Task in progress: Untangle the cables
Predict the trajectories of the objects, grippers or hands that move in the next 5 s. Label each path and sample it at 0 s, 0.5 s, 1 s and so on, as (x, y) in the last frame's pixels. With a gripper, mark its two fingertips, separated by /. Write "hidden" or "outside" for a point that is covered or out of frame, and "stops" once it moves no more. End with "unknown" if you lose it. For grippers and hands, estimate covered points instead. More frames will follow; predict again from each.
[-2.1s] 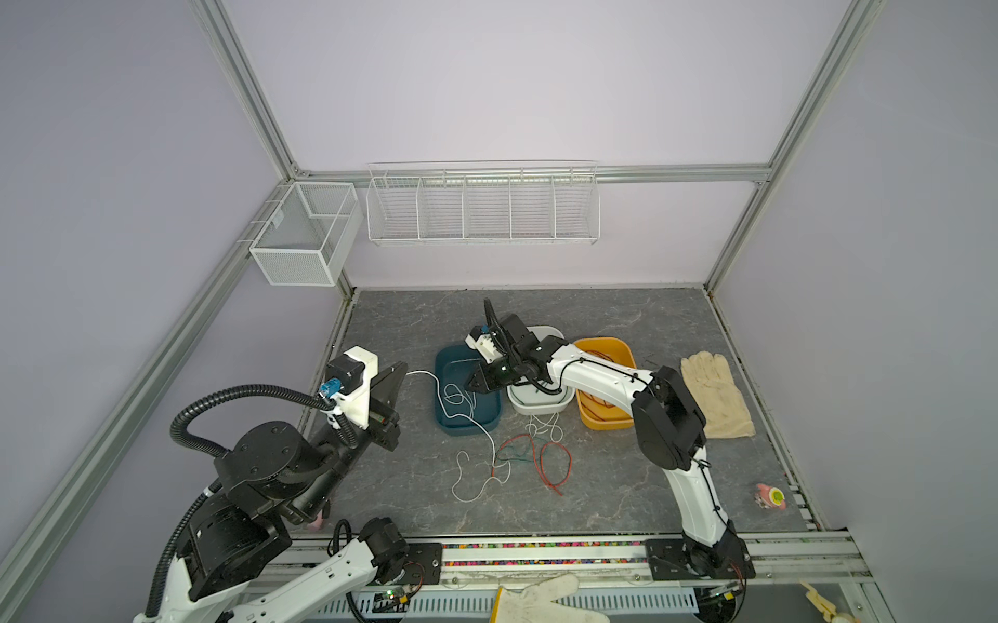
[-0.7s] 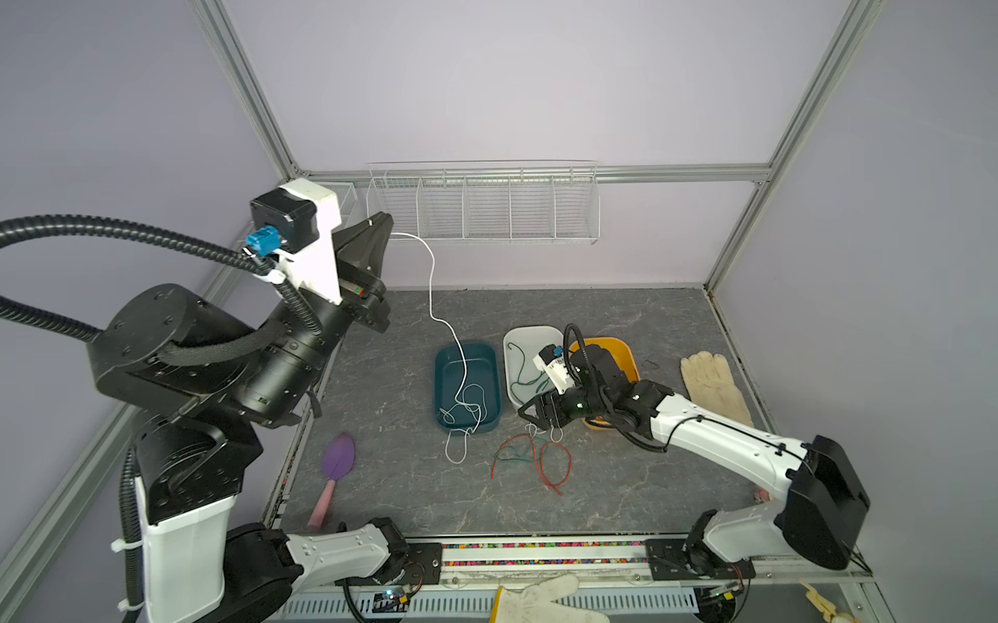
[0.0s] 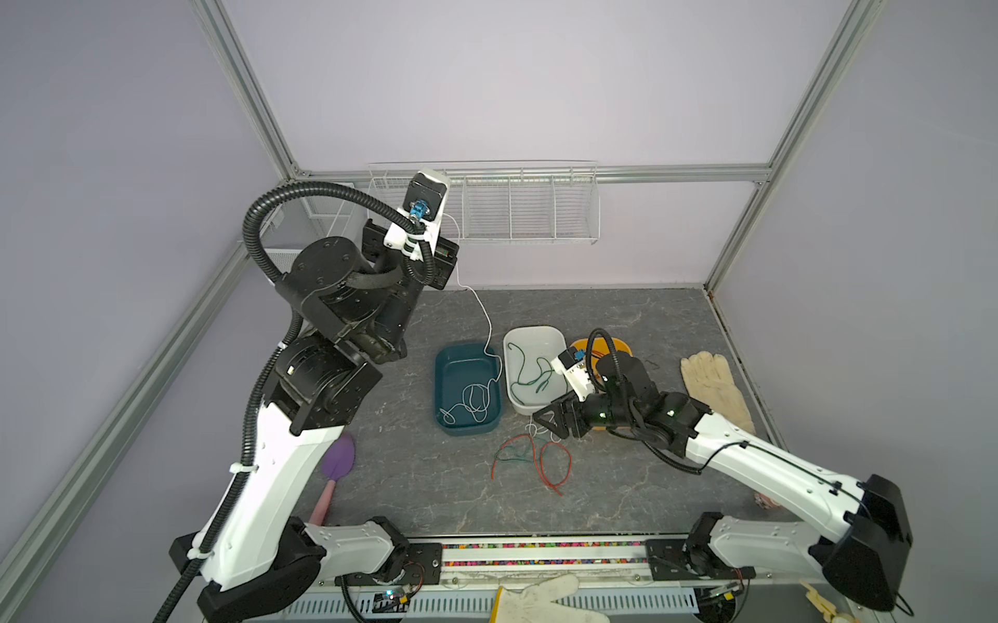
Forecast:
long white cable: (472, 369) (465, 382) (469, 391) stops
left gripper: (441, 223)/(446, 226) (435, 291)/(440, 294) (451, 326)/(455, 327) (448, 351)/(453, 353) (456, 369)/(461, 369) (465, 381)/(470, 380) (463, 387)/(472, 386) (455, 379)/(470, 378) (447, 383)/(452, 399) (444, 387)/(446, 409) (444, 388)/(446, 410)
right gripper: (532, 416)/(557, 436) (536, 422)/(563, 444) (535, 439)/(561, 461) (535, 447)/(561, 469) (532, 451)/(558, 473) (530, 453)/(557, 473) (530, 453)/(557, 473) (535, 452)/(559, 474) (535, 465)/(554, 481) (535, 471)/(548, 483) (540, 461)/(547, 467)

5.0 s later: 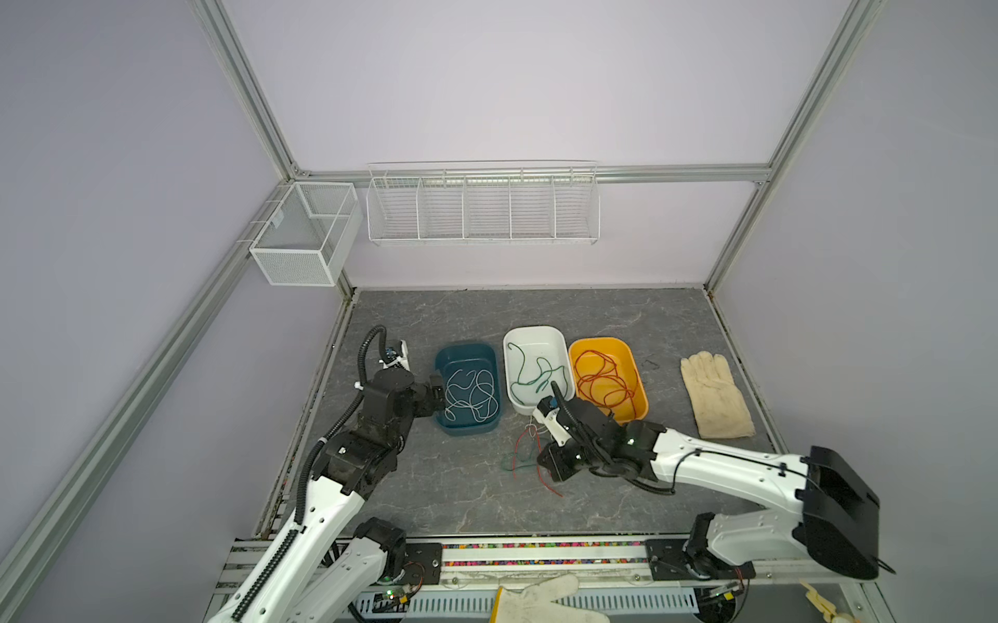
red cable: (536, 456) (550, 417) (586, 389) (602, 386) (607, 387) (607, 390) (607, 391) (607, 391) (607, 391) (607, 391) hidden
short white cable: (544, 427) (544, 427) (544, 427) (544, 427) (544, 427) (544, 427) (544, 427) (544, 427) (544, 427) (539, 432) (518, 409)
right gripper: (540, 461)/(547, 467) (561, 422)/(566, 427) (593, 394)/(597, 399) (607, 370)/(611, 375) (605, 360)/(611, 368) (589, 363)/(600, 376) (558, 403)/(577, 418) (536, 431)/(553, 445) (534, 428)/(546, 438) (536, 422)/(545, 430) (519, 394)/(526, 401)

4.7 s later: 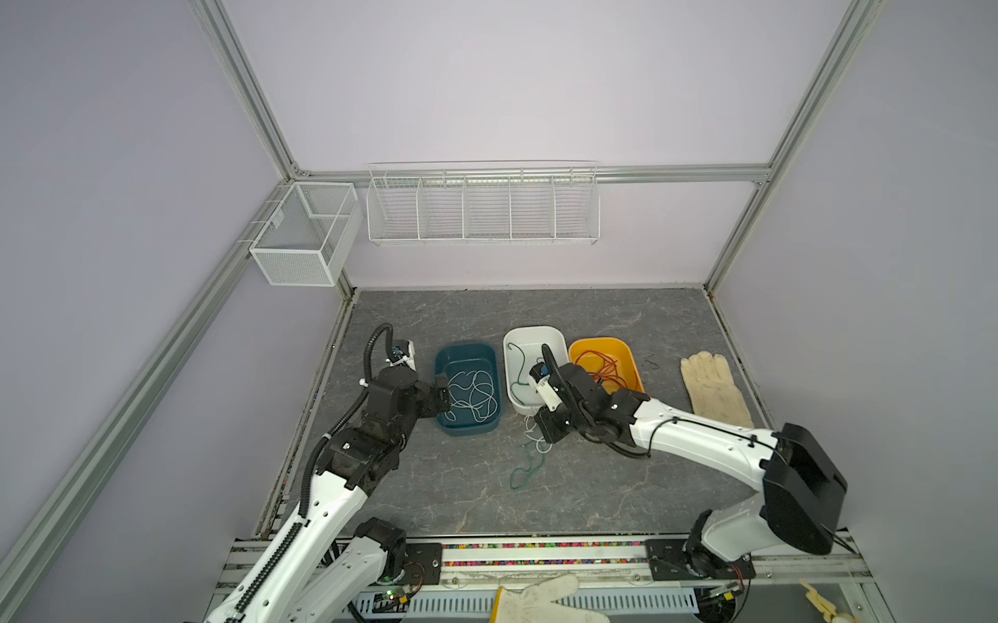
short white cable: (536, 435) (502, 386) (474, 399) (468, 404) stops
green cable: (527, 464) (527, 464) (527, 464) (527, 464) (527, 464) (527, 464) (527, 463) (533, 448) (536, 406) (536, 382) (536, 383)
left gripper: (443, 375)/(449, 403) (427, 374)/(437, 400) (410, 364)/(423, 397) stops
right gripper: (536, 419)/(544, 427) (504, 372)/(510, 378) (467, 378)/(479, 390) (494, 412)/(509, 426) (521, 446)/(538, 461) (521, 457)/(536, 470) (523, 459)/(534, 469) (532, 445)/(541, 455) (538, 396)/(546, 407) (540, 361)/(549, 375) (541, 352)/(553, 370)

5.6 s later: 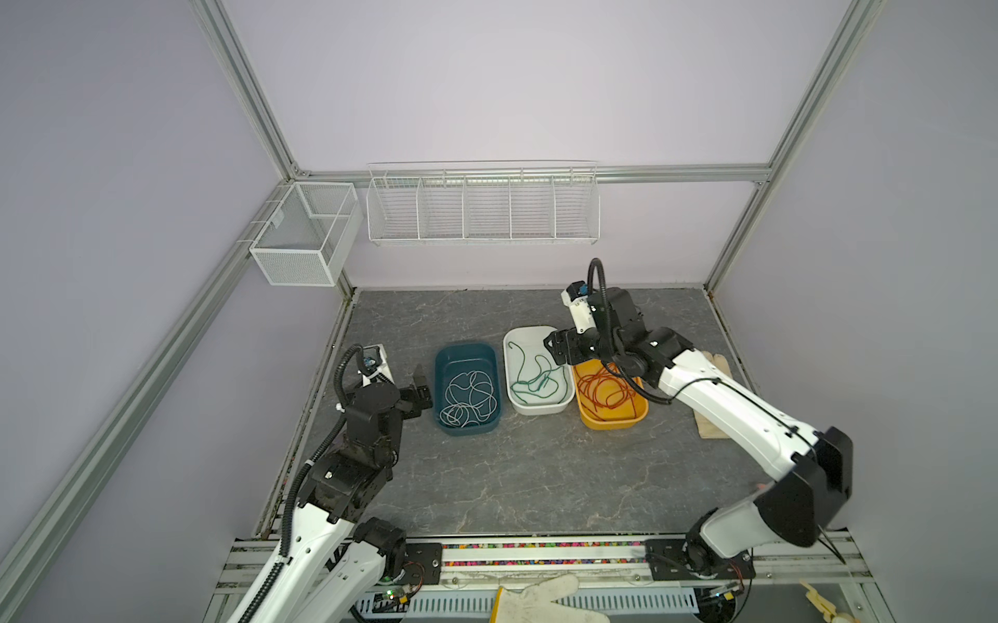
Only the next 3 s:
left gripper: (418, 366)/(430, 399) (429, 380)/(440, 403) (426, 384)/(437, 405) (419, 377)/(433, 394) (414, 369)/(428, 387) (409, 361)/(423, 380) (409, 360)/(423, 378)
right gripper: (543, 341)/(557, 363) (630, 372)/(633, 396) (643, 389)/(645, 412) (646, 381)/(650, 405) (645, 377)/(649, 398) (645, 373)/(648, 394) (650, 365)/(650, 391)

